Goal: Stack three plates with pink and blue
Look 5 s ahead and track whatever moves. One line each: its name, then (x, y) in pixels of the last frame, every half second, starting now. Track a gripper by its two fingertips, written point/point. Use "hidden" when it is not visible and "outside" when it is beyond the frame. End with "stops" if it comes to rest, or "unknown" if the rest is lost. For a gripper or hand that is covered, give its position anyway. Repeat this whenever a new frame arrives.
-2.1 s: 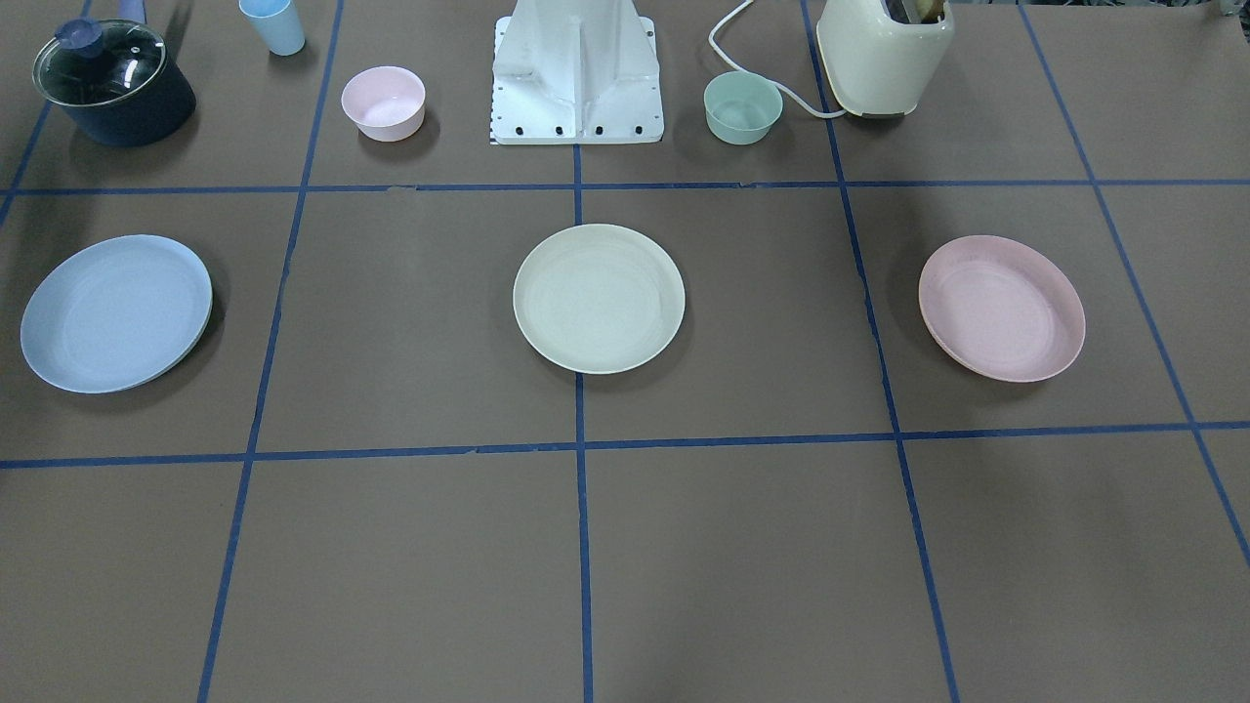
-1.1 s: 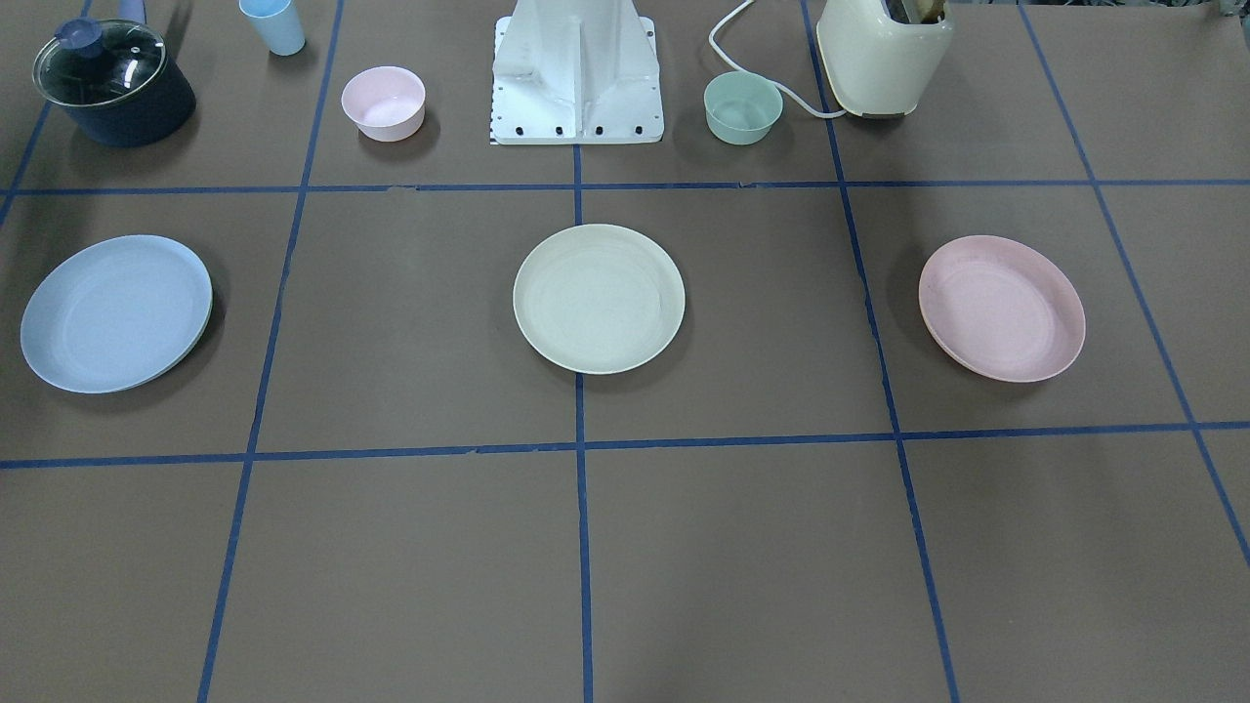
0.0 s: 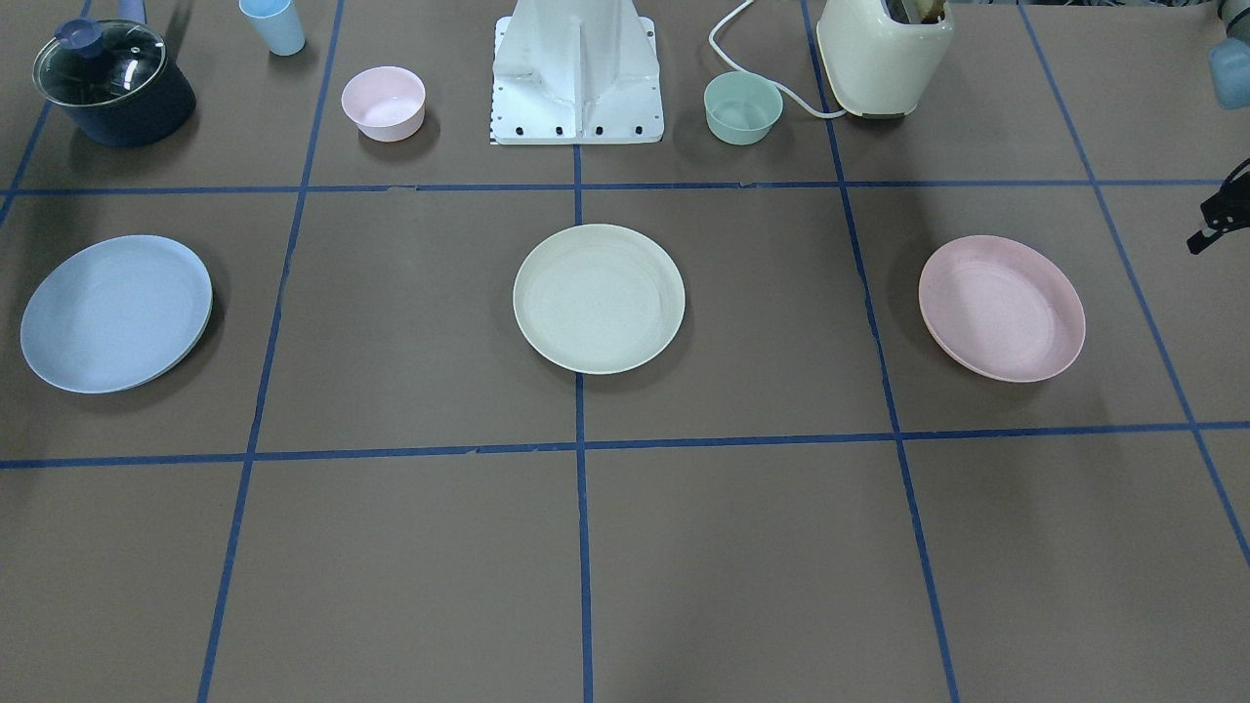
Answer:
pink plate: (1002, 309) (1002, 309) (1000, 309) (998, 309) (996, 309) (951, 306) (896, 302) (759, 278) (630, 261) (618, 271) (609, 282)
robot's left gripper: outside/(1193, 249) (1170, 302)/(1113, 287) (1109, 311)/(1055, 292) (1094, 314)/(1044, 297) (1077, 312)/(1050, 305) (1059, 310)/(1056, 309) (1014, 317)/(1011, 317) (831, 278)/(829, 278) (712, 265)/(709, 264) (694, 273)/(689, 272) (714, 285)/(666, 275)

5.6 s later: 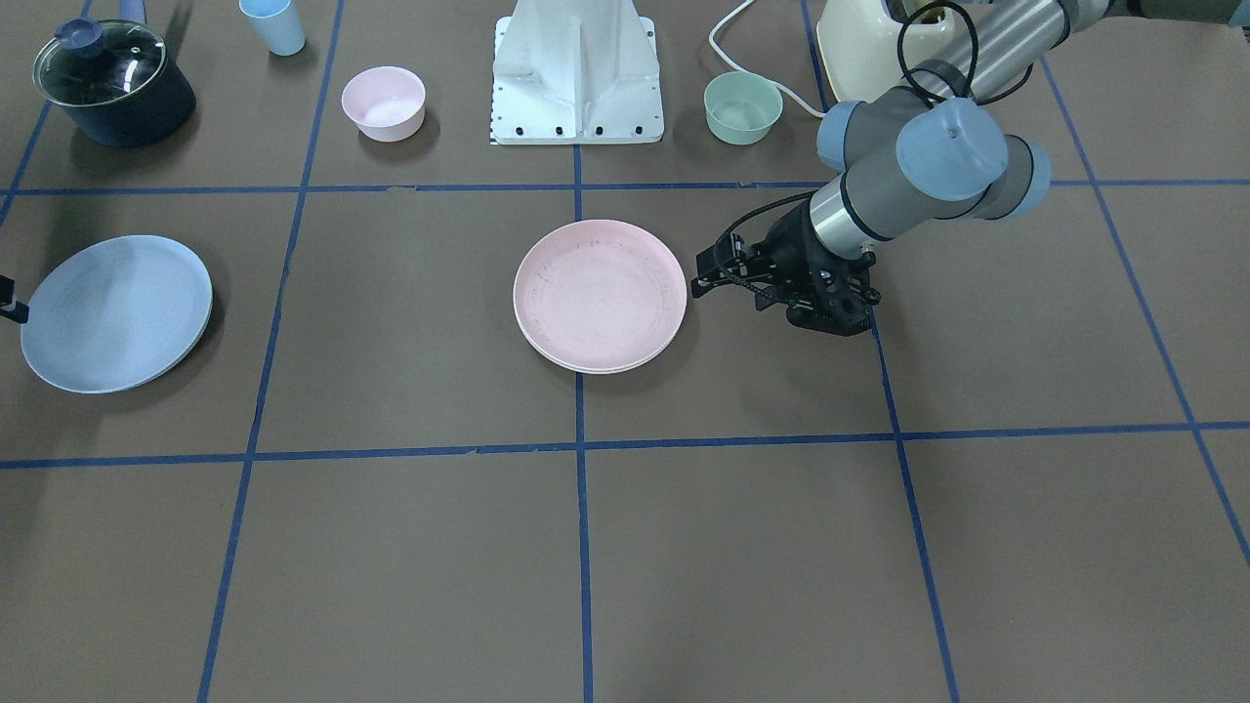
blue plate: (115, 312) (115, 312) (117, 314) (123, 318) (130, 321) (235, 315) (362, 305) (466, 298) (515, 297) (564, 296) (601, 295)
robot's left gripper: (753, 304)/(694, 292) (755, 304)/(696, 291) (756, 302)/(697, 288) (757, 300)/(698, 286) (766, 292)/(707, 277) (769, 289)/(711, 274) (789, 299)/(730, 284) (821, 311)/(762, 298) stops
robot's right gripper: (29, 317)/outside (48, 327)/outside (48, 335)/outside (56, 340)/(19, 350) (48, 345)/(44, 346) (84, 327)/(81, 329) (202, 320)/(199, 321) (415, 292)/(412, 293) (509, 268)/(506, 269) (526, 277)/(523, 277) (538, 284)/(511, 287)

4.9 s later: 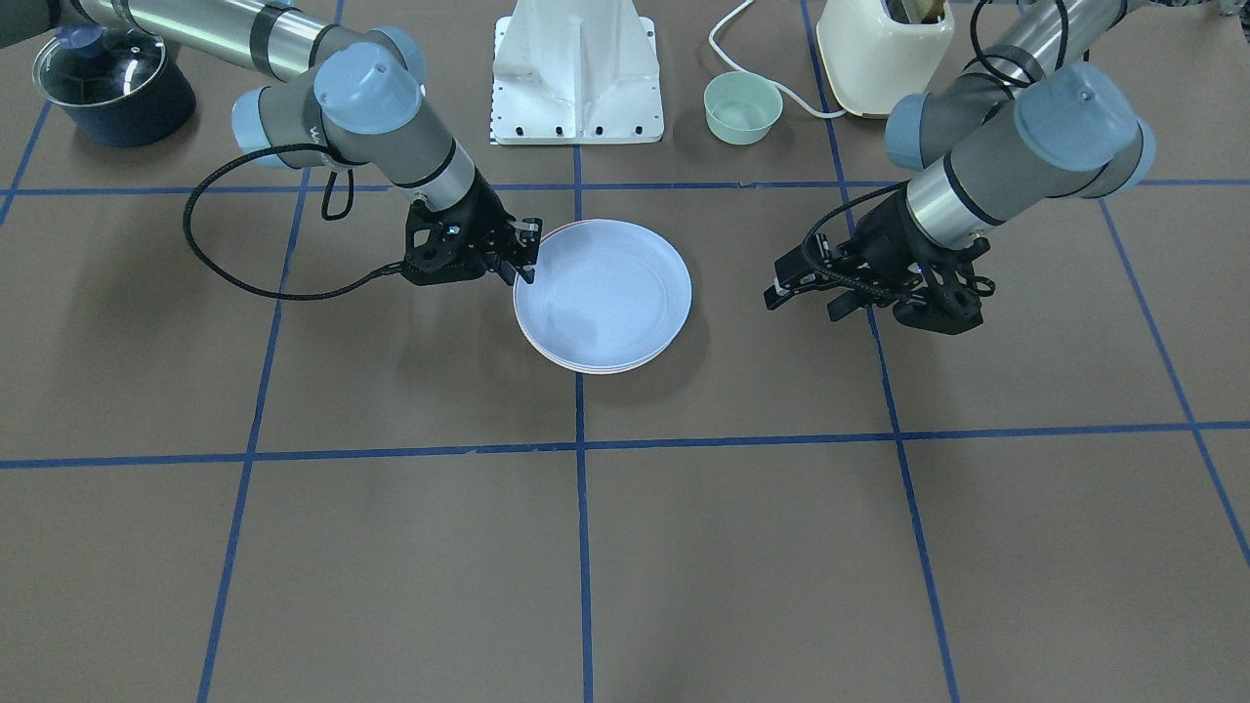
robot's left gripper: (826, 316)/(768, 304) (842, 318)/(784, 304) (987, 329)/(926, 307) (1176, 341)/(1102, 312) outside outside outside outside outside stops
robot's right gripper: (531, 284)/(522, 285) (511, 287)/(453, 292) (346, 331)/(280, 335) (114, 339)/(37, 346) outside outside outside outside outside stops

